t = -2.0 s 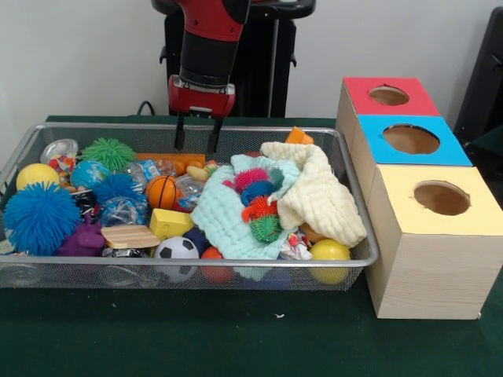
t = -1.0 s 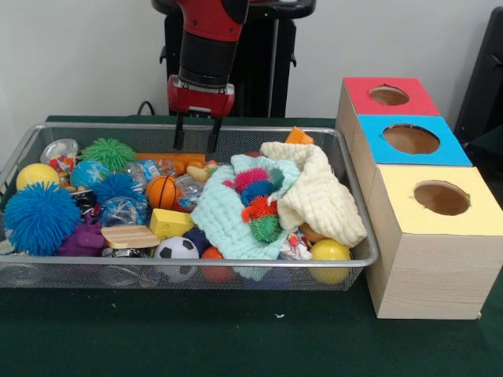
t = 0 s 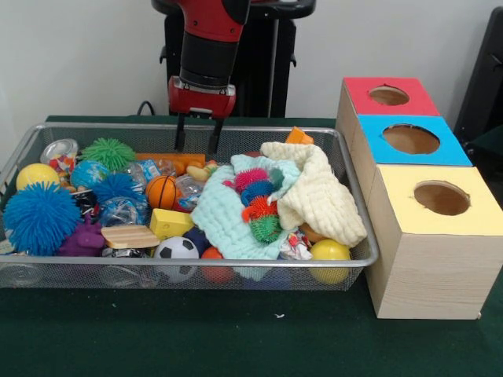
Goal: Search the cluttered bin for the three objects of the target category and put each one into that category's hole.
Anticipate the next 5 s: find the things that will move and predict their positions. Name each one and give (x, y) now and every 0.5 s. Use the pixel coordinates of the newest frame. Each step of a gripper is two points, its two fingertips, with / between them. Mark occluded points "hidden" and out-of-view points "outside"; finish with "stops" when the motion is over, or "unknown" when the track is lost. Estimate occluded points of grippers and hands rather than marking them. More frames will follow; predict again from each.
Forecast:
gripper: (204, 152)/(180, 150) (204, 155)/(180, 153) (205, 162)/(181, 160) (210, 165)/(185, 163) (212, 165)/(188, 163) (221, 156)/(198, 155) (224, 153)/(201, 151) (219, 157)/(196, 155) (211, 161)/(187, 158) (206, 162)/(182, 160) (201, 162)/(178, 159)

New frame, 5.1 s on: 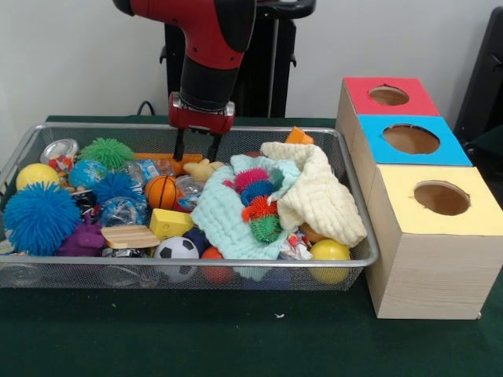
yellow plush duck: (204, 170) (204, 171) (206, 174) (211, 170) (211, 170) (217, 166) (216, 163) (215, 163) (212, 160) (210, 161) (208, 164)
gripper: (201, 162)/(178, 159) (201, 165)/(178, 162) (207, 170)/(183, 169) (220, 179)/(195, 178) (228, 182)/(203, 182) (237, 177)/(213, 177) (236, 171)/(212, 171) (226, 166)/(202, 166) (217, 163)/(194, 162) (203, 166)/(203, 166) (202, 170)/(202, 170)

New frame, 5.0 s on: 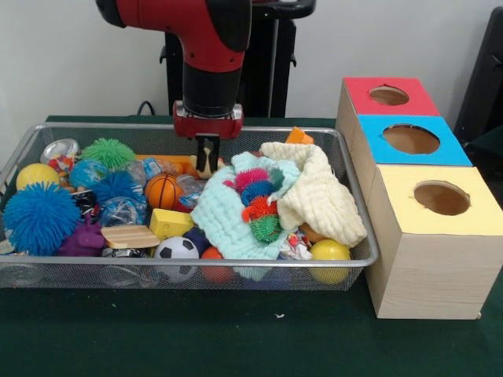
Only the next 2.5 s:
yellow plush duck: (208, 164) (218, 147) (223, 137) (229, 134) (249, 121) (282, 103)
gripper: (202, 170)/(202, 170) (209, 153)/(209, 153) (213, 140)/(213, 140) (218, 140)/(218, 140) (230, 126)/(230, 126) (272, 106)/(272, 106)

